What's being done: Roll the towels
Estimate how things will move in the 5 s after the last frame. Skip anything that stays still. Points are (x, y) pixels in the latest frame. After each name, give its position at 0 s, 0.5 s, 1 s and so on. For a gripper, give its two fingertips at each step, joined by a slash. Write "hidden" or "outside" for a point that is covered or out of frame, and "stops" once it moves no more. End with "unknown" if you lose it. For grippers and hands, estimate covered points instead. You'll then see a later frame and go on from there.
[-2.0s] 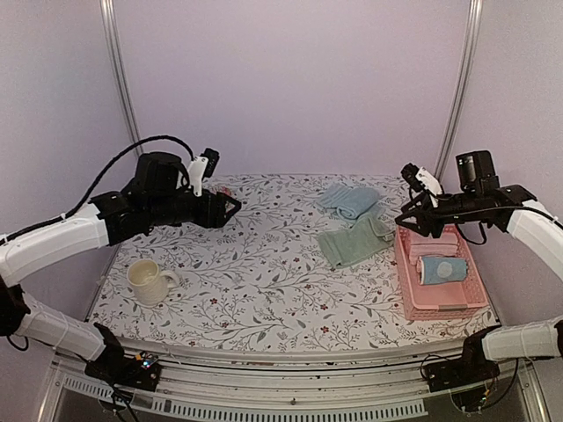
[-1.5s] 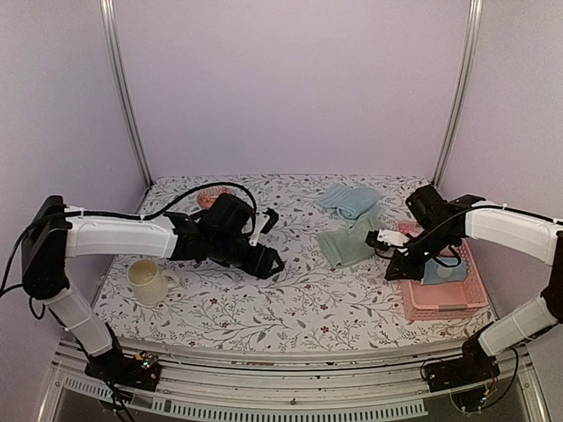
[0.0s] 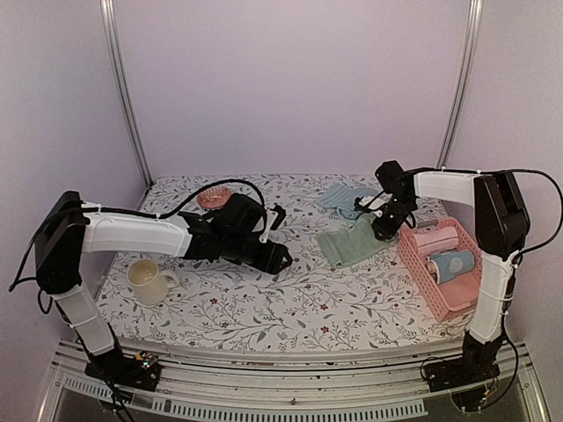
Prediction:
green panda towel: (355, 242) (356, 241) (322, 199) (300, 219) (289, 270) (283, 295) (283, 295) (283, 295) (291, 291) (314, 279) (320, 277)
robot's left gripper: (273, 256)/(291, 263) (272, 256)/(290, 263) (225, 242)/(244, 244) (198, 215)/(220, 216) (206, 235)/(224, 238) (209, 267)/(221, 270) (213, 277)/(223, 279) (215, 276)/(225, 278) (215, 276)/(225, 278) (216, 279)/(227, 282) (219, 288)/(234, 295)
robot's right gripper: (379, 237)/(384, 230) (381, 231)/(381, 230) (307, 168)/(308, 167) (328, 121)/(329, 121) (372, 269)/(373, 258) (323, 238)/(325, 233) (294, 260)/(298, 253) (289, 267)/(292, 260) (292, 261)/(292, 261) (349, 207)/(349, 207) (344, 215)/(344, 214)

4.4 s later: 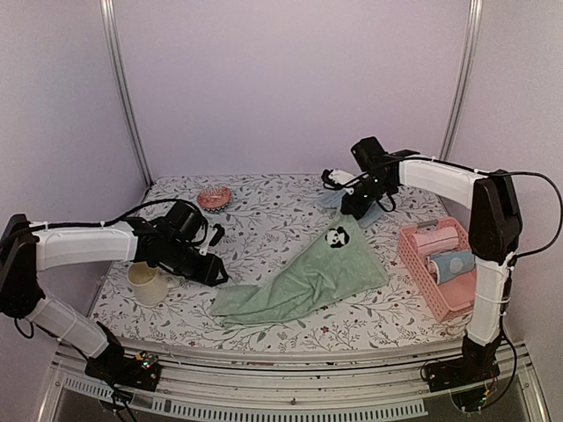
green panda towel: (311, 280) (320, 277) (321, 277) (321, 277) (321, 277) (320, 277) (313, 265) (292, 187) (294, 240) (297, 271) (296, 280)
robot's left gripper: (214, 277)/(227, 280) (217, 288)/(231, 293) (232, 299)/(241, 306) (231, 307)/(237, 313) (221, 307)/(228, 315) (225, 308)/(227, 309) (212, 270)/(212, 270) (191, 182)/(191, 182) (197, 210)/(197, 210) (208, 224)/(208, 224) (201, 217)/(212, 221)
robot's right gripper: (342, 212)/(342, 212) (344, 215)/(344, 214) (343, 215)/(344, 215) (344, 219)/(345, 218) (344, 219)/(345, 218) (344, 219)/(344, 219) (354, 206)/(354, 206) (376, 139)/(377, 139) (390, 204)/(391, 203) (375, 214)/(375, 214) (363, 196)/(371, 191)

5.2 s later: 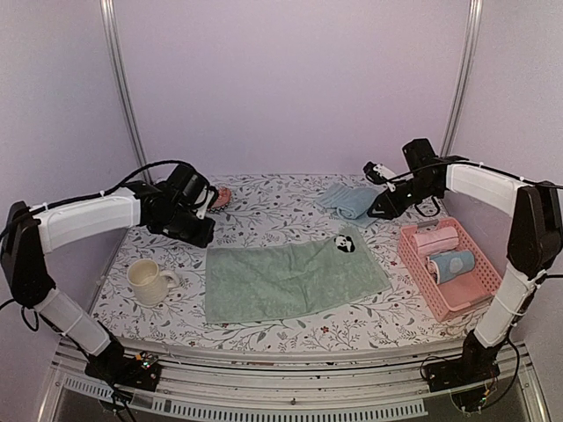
robot's left gripper: (206, 238)/(212, 240) (219, 306)/(219, 306) (206, 339)/(206, 339) (211, 324)/(211, 324) (206, 325)/(207, 325) (190, 342)/(191, 343) (215, 320)/(217, 321) (201, 336)/(204, 337) (208, 291)/(214, 292) (214, 266)/(214, 266) (210, 260)/(210, 260)
robot's right gripper: (368, 214)/(375, 209) (374, 278)/(377, 272) (384, 296)/(386, 290) (386, 287)/(388, 282) (380, 283)/(382, 279) (390, 297)/(392, 294) (387, 282)/(389, 278) (387, 285)/(389, 281) (373, 243)/(375, 240) (357, 242)/(360, 240) (362, 240)/(364, 238)

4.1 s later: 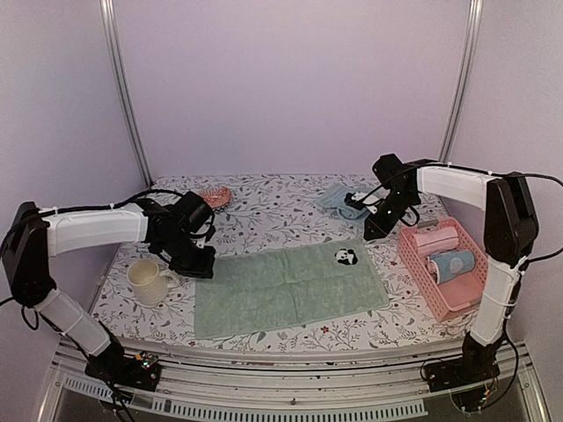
robot's left gripper: (207, 276)/(211, 276) (211, 267)/(211, 267) (211, 256)/(214, 256) (207, 247)/(219, 249) (208, 246)/(218, 247) (207, 247)/(214, 248) (197, 245)/(203, 246) (198, 242)/(208, 242) (197, 242)/(204, 242) (201, 253)/(210, 254) (203, 252)/(207, 253)
robot's right gripper: (366, 238)/(369, 235) (358, 248)/(360, 245) (361, 238)/(364, 235) (359, 228)/(366, 223) (356, 238)/(362, 234) (356, 239)/(361, 236) (358, 237)/(360, 236) stops

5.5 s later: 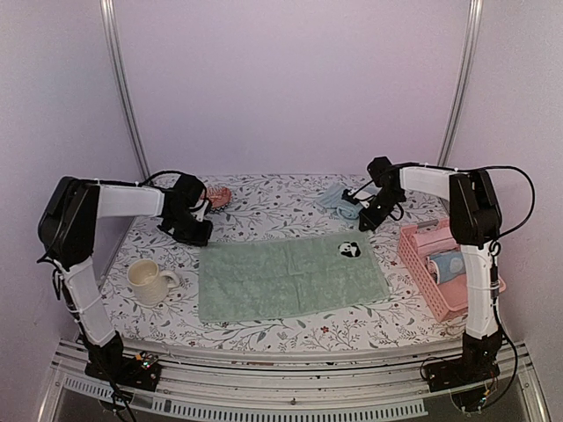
green panda towel: (291, 277) (293, 260) (296, 251) (295, 258) (297, 269) stops
robot's left gripper: (205, 243)/(205, 243) (207, 225)/(207, 225) (206, 219)/(206, 219) (207, 226)/(207, 226) (204, 256)/(204, 256) (206, 270)/(206, 270) (208, 280)/(208, 280) (203, 273)/(210, 275) (218, 277)/(219, 277) (216, 291)/(217, 291) (221, 306)/(221, 306)
robot's right gripper: (364, 228)/(364, 228) (368, 212)/(368, 211) (372, 199)/(372, 198) (376, 220)/(376, 220) (383, 236)/(383, 235) (384, 244)/(385, 244) (386, 255)/(387, 255) (390, 266)/(392, 261) (371, 247)/(373, 245) (372, 258)/(373, 257) (359, 243)/(361, 241)

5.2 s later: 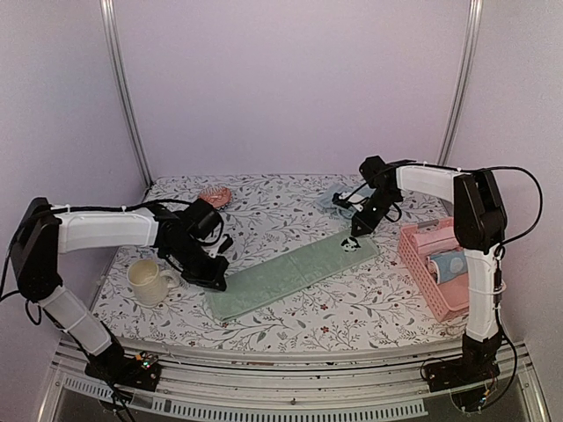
green panda towel: (293, 273) (293, 273) (293, 273) (293, 273) (293, 273) (293, 273) (293, 272) (295, 271) (299, 269) (304, 265) (315, 258)
robot's left gripper: (224, 289)/(224, 289) (212, 295)/(212, 295) (218, 285)/(218, 285) (217, 274)/(217, 274) (222, 285)/(222, 285) (225, 283)/(240, 288) (226, 285)/(239, 290) (224, 285)/(237, 289) (222, 285)/(235, 289) (218, 285)/(232, 290) (216, 285)/(230, 291)
robot's right gripper: (354, 235)/(355, 233) (353, 235)/(354, 234) (357, 226)/(361, 222) (360, 233)/(361, 232) (366, 230)/(371, 226) (369, 232)/(375, 229) (367, 241)/(372, 237) (366, 243)/(371, 239) (372, 235)/(372, 235) (374, 221)/(375, 221) (380, 212)/(381, 212)

